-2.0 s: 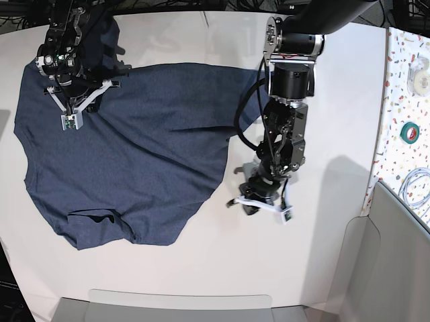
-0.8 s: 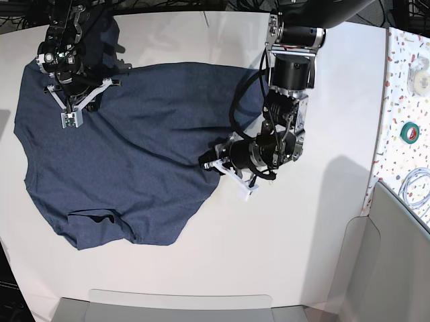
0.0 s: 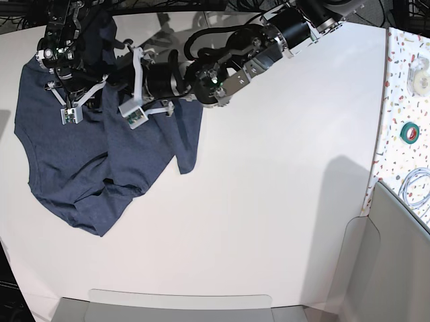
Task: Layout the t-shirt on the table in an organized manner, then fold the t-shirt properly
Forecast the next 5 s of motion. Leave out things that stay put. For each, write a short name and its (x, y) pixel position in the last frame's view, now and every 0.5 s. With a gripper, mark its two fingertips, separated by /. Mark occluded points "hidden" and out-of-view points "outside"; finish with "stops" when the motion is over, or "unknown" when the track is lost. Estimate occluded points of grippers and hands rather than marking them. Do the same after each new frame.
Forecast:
navy blue t-shirt: (94, 126) (94, 125) (95, 125) (95, 126) (95, 126) (93, 126) (90, 124) (91, 121) (91, 113) (90, 106) (90, 101)
robot's left gripper: (111, 79)/(111, 78) (134, 93)/(126, 83) (155, 104)/(150, 99) (163, 105)/(160, 102) (164, 104)/(161, 101) (164, 98)/(161, 96) (182, 112)/(179, 110) (193, 125)/(189, 123) (197, 117)/(193, 116) (213, 123)/(209, 121) (206, 160)/(192, 157)
robot's right gripper: (100, 91)/(100, 91) (90, 77)/(90, 77) (40, 99)/(40, 99) (99, 173)/(82, 173) (132, 197)/(109, 202) (132, 195)/(122, 198) (101, 200)/(99, 200) (83, 212)/(81, 212) (48, 169)/(46, 169) (51, 119)/(49, 118) (53, 102)/(51, 102)

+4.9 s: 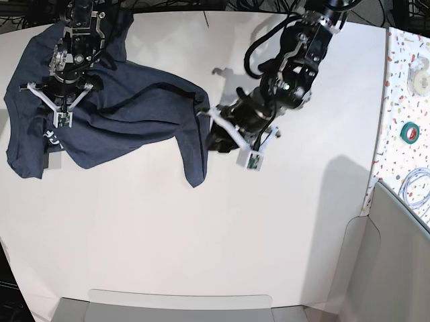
navy blue t-shirt: (90, 101) (90, 101) (97, 105) (107, 107) (115, 107) (123, 105) stops
robot's left gripper: (212, 147)/(202, 145) (192, 163)/(179, 161) (233, 168)/(233, 167) (280, 152)/(279, 152) (279, 140)/(279, 140) (305, 161)/(290, 165) (227, 160)/(209, 157) (204, 149)/(187, 146) (191, 142)/(175, 141) (180, 148)/(178, 148) (182, 148)/(171, 148)
robot's right gripper: (53, 103)/(51, 103) (53, 102)/(51, 102) (54, 103)/(52, 102) (54, 104)/(52, 104) (40, 116)/(38, 115) (47, 98)/(44, 98) stops

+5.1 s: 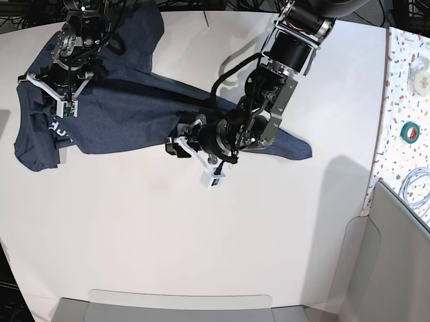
robot's left gripper: (181, 146)/(165, 146) (180, 142)/(170, 142) (183, 151)/(183, 151) (191, 172)/(190, 172) (179, 140)/(162, 142) (164, 127)/(163, 127) (154, 142)/(153, 142) (159, 155)/(158, 155) (189, 167)/(188, 166) (195, 166)/(178, 163) (184, 162)/(168, 162)

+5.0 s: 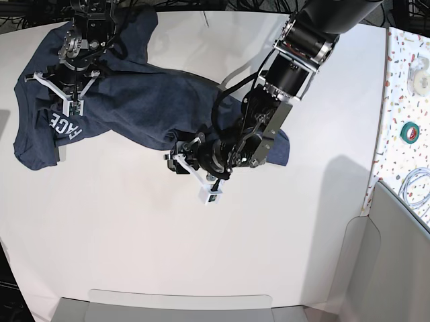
navy blue t-shirt: (125, 101) (124, 99) (123, 97) (122, 96) (123, 95) (124, 93) stops
robot's left gripper: (184, 162)/(168, 162) (200, 146)/(184, 142) (193, 119)/(177, 113) (186, 111)/(185, 111) (218, 152)/(217, 152) (235, 185)/(235, 185) (216, 143)/(202, 143) (213, 125)/(199, 126) (207, 125)/(190, 126) (208, 125)/(193, 131) (200, 107)/(179, 106)

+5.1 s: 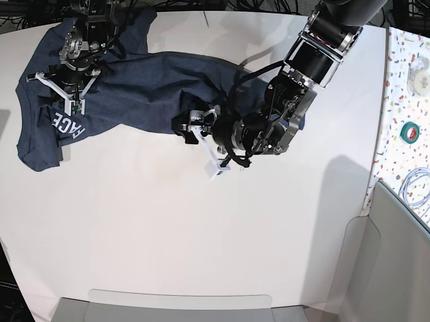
navy blue t-shirt: (124, 91) (135, 93) (136, 93) (134, 93) (133, 98) (130, 108) (130, 110) stops
robot's left gripper: (201, 106)/(182, 105) (217, 126)/(215, 126) (228, 169)/(227, 169) (229, 172)/(228, 172) (237, 156)/(236, 156) (251, 150)/(250, 150) (254, 151)/(251, 151) (282, 155)/(275, 156) (265, 159)/(249, 166) (253, 150)/(239, 159) (232, 141)/(216, 149)
robot's right gripper: (57, 92)/(55, 92) (59, 93)/(57, 93) (58, 93)/(56, 93) (61, 136)/(59, 136) (81, 172)/(79, 172) (123, 191)/(122, 192) (139, 219)/(131, 221) (144, 211)/(128, 213) (125, 116)/(108, 118) (112, 76)/(96, 80) (111, 78)/(96, 81)

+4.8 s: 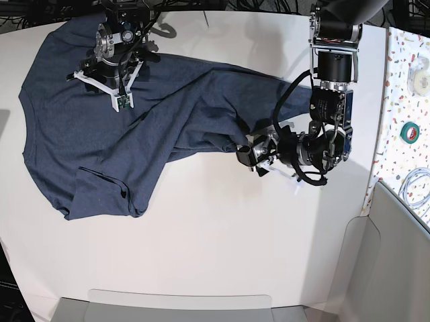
navy blue t-shirt: (130, 112) (130, 112) (136, 117) (151, 128) (159, 132) stops
robot's left gripper: (248, 147)/(234, 156) (226, 137)/(210, 144) (245, 161)/(244, 162) (284, 180)/(283, 181) (305, 198)/(304, 200) (318, 190)/(309, 204) (363, 192)/(359, 196) (324, 149)/(323, 149) (293, 136)/(291, 136) (297, 135)/(295, 134) (301, 119)/(300, 118)
robot's right gripper: (112, 78)/(96, 81) (112, 78)/(96, 82) (112, 78)/(96, 82) (112, 78)/(96, 81) (112, 78)/(96, 82) (112, 78)/(96, 82) (108, 131)/(91, 132) (104, 114)/(104, 114) (65, 73)/(65, 73) (52, 65)/(52, 65) (48, 79)/(48, 79)

